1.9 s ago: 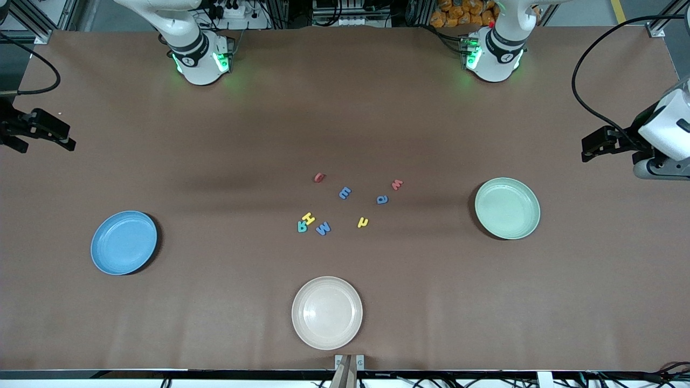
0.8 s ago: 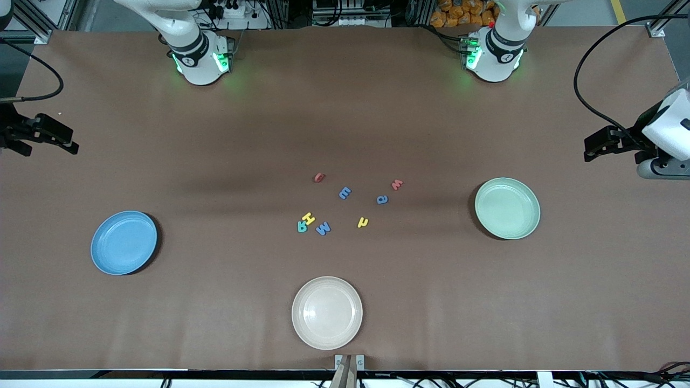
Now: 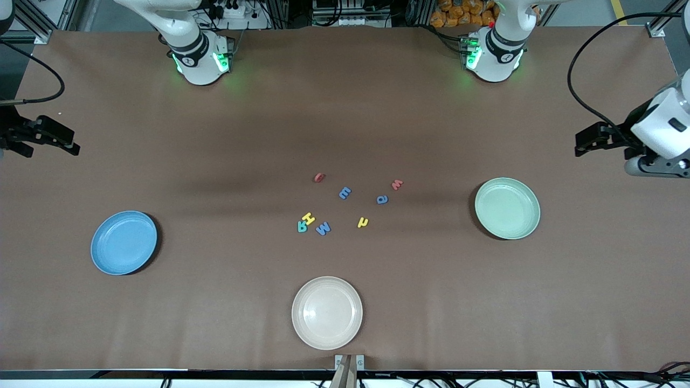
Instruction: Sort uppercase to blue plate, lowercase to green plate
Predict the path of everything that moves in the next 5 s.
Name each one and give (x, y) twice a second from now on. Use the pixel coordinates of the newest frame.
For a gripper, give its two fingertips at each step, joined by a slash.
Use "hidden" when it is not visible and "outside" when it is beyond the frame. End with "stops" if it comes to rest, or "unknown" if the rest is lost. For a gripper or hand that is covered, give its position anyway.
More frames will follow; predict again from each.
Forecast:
robot's left gripper: (576, 154)/(621, 156) (526, 160)/(566, 163) (448, 161)/(481, 162) (417, 157)/(447, 163) (407, 163)/(434, 175) (397, 168)/(420, 184) (391, 169)/(413, 186) (388, 172)/(409, 189) (389, 175)/(406, 190) (390, 178)/(405, 191) (392, 182)/(403, 191)
robot's right gripper: (35, 154)/(78, 152) (40, 159)/(82, 157) (69, 177)/(106, 175) (97, 195)/(132, 196) (119, 206)/(152, 208) (115, 206)/(149, 208) (115, 206)/(149, 208) (117, 206)/(150, 208) (119, 206)/(152, 208) (120, 208)/(152, 210) (121, 213)/(153, 215)

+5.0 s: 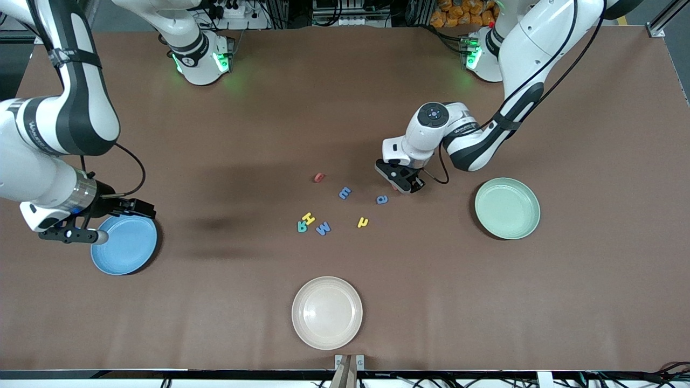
red letter w: (397, 184) (397, 184) (397, 184) hidden hidden hidden hidden (514, 218) (514, 218) hidden hidden
robot's left gripper: (392, 182)/(402, 191) (394, 185)/(400, 190) (397, 187)/(403, 192) (431, 198)/(438, 203) (515, 212)/(522, 217) (515, 208)/(522, 213) (514, 209)/(523, 215) (513, 210)/(527, 218) (511, 209)/(525, 216) (492, 204)/(507, 210) (470, 199)/(484, 203)
robot's right gripper: (121, 214)/(153, 216) (127, 219)/(159, 222) (130, 221)/(161, 223) (141, 224)/(171, 226) (159, 222)/(189, 226) (187, 227)/(216, 234) (241, 228)/(268, 238) (279, 228)/(304, 238) (284, 224)/(309, 234) (287, 222)/(312, 231) (296, 226)/(306, 229)

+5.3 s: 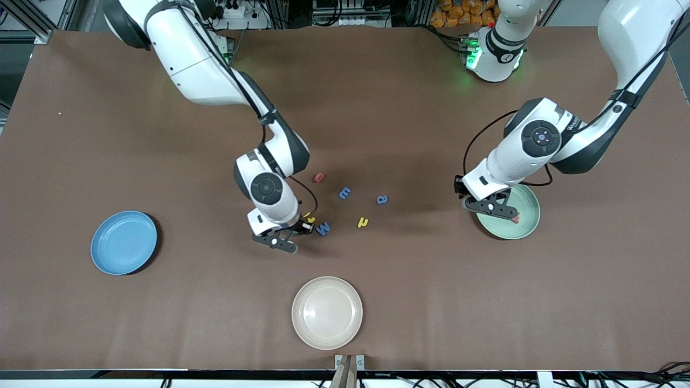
robot's left gripper: (461, 197)/(474, 200) (435, 190)/(447, 191) (408, 187)/(426, 188) (391, 191)/(410, 190) (386, 201)/(405, 197) (374, 199)/(392, 196) (375, 204)/(394, 200) (374, 204)/(392, 201) stops
robot's right gripper: (293, 228)/(301, 231) (248, 237)/(257, 239) (171, 224)/(181, 225) (117, 216)/(127, 215) (83, 220)/(92, 217) (78, 227)/(102, 219) (97, 230)/(129, 221) (123, 227)/(154, 222) (143, 224)/(175, 222) (157, 223)/(188, 223) (177, 222)/(207, 226)

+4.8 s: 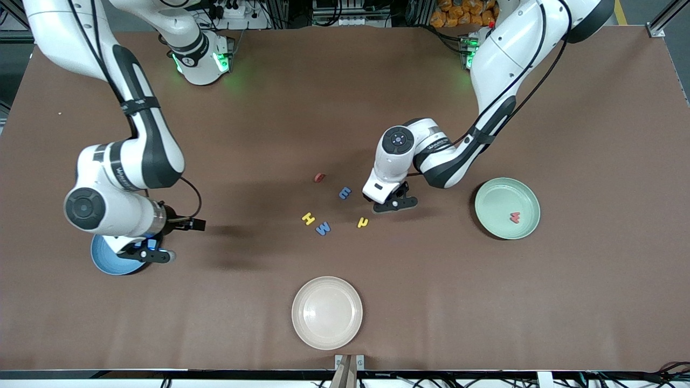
robot's left gripper: (377, 203)/(387, 201) (384, 207)/(395, 206) (406, 216)/(417, 216) (463, 225)/(475, 227) (494, 215)/(506, 217) (492, 213)/(513, 215) (491, 213)/(521, 217) (490, 213)/(522, 217) (481, 215)/(513, 220) (481, 218)/(513, 223) (475, 217)/(503, 222)
robot's right gripper: (170, 222)/(201, 226) (191, 221)/(220, 229) (217, 213)/(245, 226) (254, 203)/(278, 220) (288, 188)/(308, 208) (291, 185)/(310, 204) (299, 181)/(318, 200) (302, 174)/(321, 192) (309, 166)/(327, 184) (313, 170)/(324, 180) (319, 175)/(321, 177)

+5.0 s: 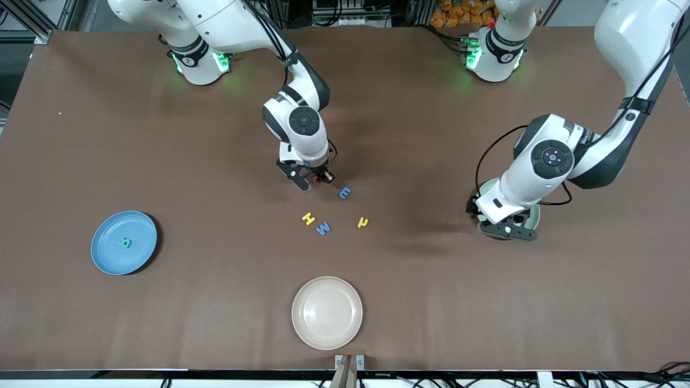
robot's left gripper: (474, 217)/(502, 222) (461, 214)/(488, 219) (446, 212)/(474, 215) (447, 214)/(475, 217) (438, 211)/(466, 214) (439, 212)/(467, 215) (411, 201)/(439, 201) (382, 196)/(408, 195) (361, 196)/(385, 192) (354, 206)/(374, 196) (344, 212)/(363, 198)
robot's right gripper: (319, 175)/(321, 177) (286, 182)/(289, 184) (215, 211)/(217, 212) (141, 214)/(144, 216) (113, 217)/(116, 219) (94, 222)/(111, 230) (116, 216)/(141, 230) (127, 216)/(151, 230) (128, 216)/(153, 230) (135, 215)/(159, 231) (163, 213)/(186, 231)

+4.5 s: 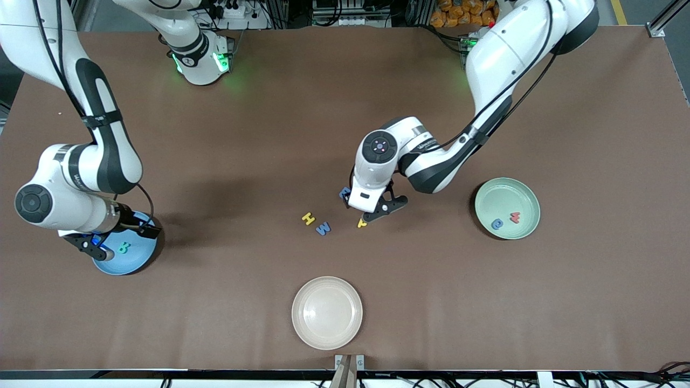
robot's left gripper: (354, 206)/(375, 196) (345, 211)/(363, 198) (337, 210)/(354, 195) (334, 205)/(349, 190) (335, 205)/(351, 190) (334, 203)/(350, 188) (335, 201)/(350, 188) (336, 201)/(349, 189) stops
robot's right gripper: (134, 215)/(158, 231) (162, 213)/(184, 231) (168, 213)/(191, 231) (168, 213)/(191, 231) (167, 213)/(189, 231) (166, 213)/(189, 231) (166, 213)/(189, 231) (167, 213)/(189, 231) (167, 213)/(190, 231) (174, 213)/(196, 233) (182, 213)/(204, 233)

